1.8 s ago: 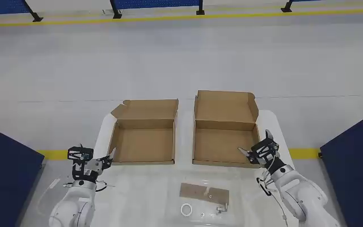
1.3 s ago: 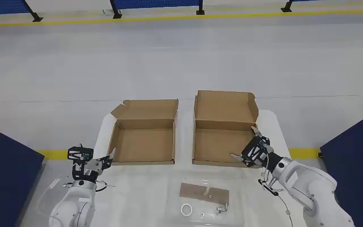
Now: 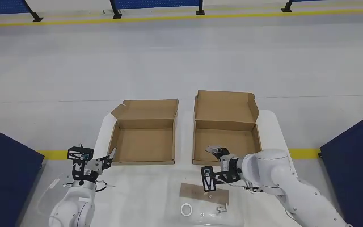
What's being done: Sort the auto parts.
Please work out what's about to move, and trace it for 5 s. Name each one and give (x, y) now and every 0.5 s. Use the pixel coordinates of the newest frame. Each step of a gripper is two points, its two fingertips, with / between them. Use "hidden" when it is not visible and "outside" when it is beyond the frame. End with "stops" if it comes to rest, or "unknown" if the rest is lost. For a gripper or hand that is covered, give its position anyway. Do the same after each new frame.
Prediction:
robot's right gripper: (215, 182)/(209, 145) (212, 187)/(205, 150) (208, 191)/(197, 156) (210, 197)/(199, 160) (213, 204)/(206, 167) (211, 210)/(207, 171) (212, 221)/(208, 182) (212, 222)/(209, 184) (212, 221)/(211, 184) (211, 214)/(211, 187) (211, 207)/(212, 191)

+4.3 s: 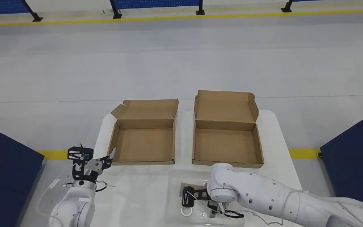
small silver nut: hidden hidden hidden hidden hidden (210, 188) (210, 188) (208, 185) (206, 185) (206, 183) (210, 180)
robot's right gripper: (212, 219)/(211, 184) (210, 208)/(211, 191) (211, 204)/(212, 194) (214, 198)/(214, 197) (212, 197)/(212, 196) (213, 189)/(213, 189) (214, 189)/(214, 188) (210, 187)/(210, 187) (209, 187)/(209, 186) (209, 187)/(209, 186) (215, 175)/(215, 175)

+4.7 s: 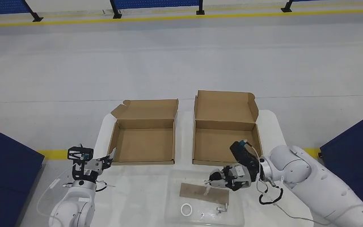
small silver nut: (206, 182) (213, 178) (220, 174) (227, 169) (239, 163) (254, 158) (261, 164) (277, 170) (278, 165) (282, 146) (280, 143)
robot's right gripper: (209, 183)/(209, 183) (219, 173)/(218, 172) (221, 170)/(220, 169) (232, 171)/(231, 171) (245, 170)/(244, 170) (258, 160)/(256, 160) (267, 171)/(265, 171) (281, 175)/(279, 175) (285, 174)/(283, 174) (290, 148)/(288, 148) (279, 150)/(277, 151)

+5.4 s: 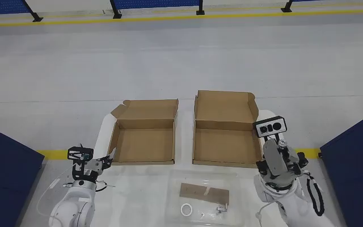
small silver nut: (282, 144) (282, 144) (281, 146) (284, 146) (281, 145) (279, 148) (279, 159) (273, 165) (258, 167) (243, 169) (234, 157)
robot's right gripper: (286, 149)/(284, 150) (286, 150)/(284, 150) (283, 152)/(281, 153) (287, 152)/(286, 152) (287, 152)/(286, 152) (275, 154)/(273, 154) (287, 165)/(285, 165) (277, 172)/(276, 172) (254, 173)/(253, 173) (248, 174)/(247, 174) (233, 158)/(233, 159)

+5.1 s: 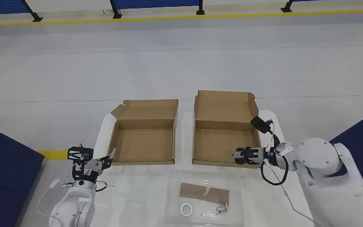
small silver nut: (233, 154) (229, 151) (236, 133) hidden hidden hidden hidden (242, 140) stops
robot's right gripper: (232, 155)/(233, 155) (229, 152)/(229, 152) (234, 133)/(235, 133) (235, 137)/(235, 137) (238, 138)/(238, 138) (241, 140)/(241, 140) (241, 141)/(241, 141) (228, 131)/(250, 143) (225, 127)/(250, 140) (217, 129)/(244, 131) (217, 136)/(243, 130)

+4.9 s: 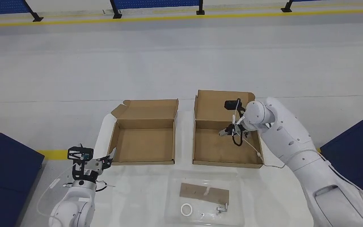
robot's right gripper: (218, 134)/(245, 132) (221, 149)/(240, 130) (217, 161)/(229, 133) (216, 169)/(225, 139) (215, 195)/(218, 159) (216, 198)/(218, 161) (218, 215)/(218, 176) (218, 221)/(217, 183) (218, 220)/(218, 182) (221, 219)/(221, 189) (221, 218)/(220, 200)

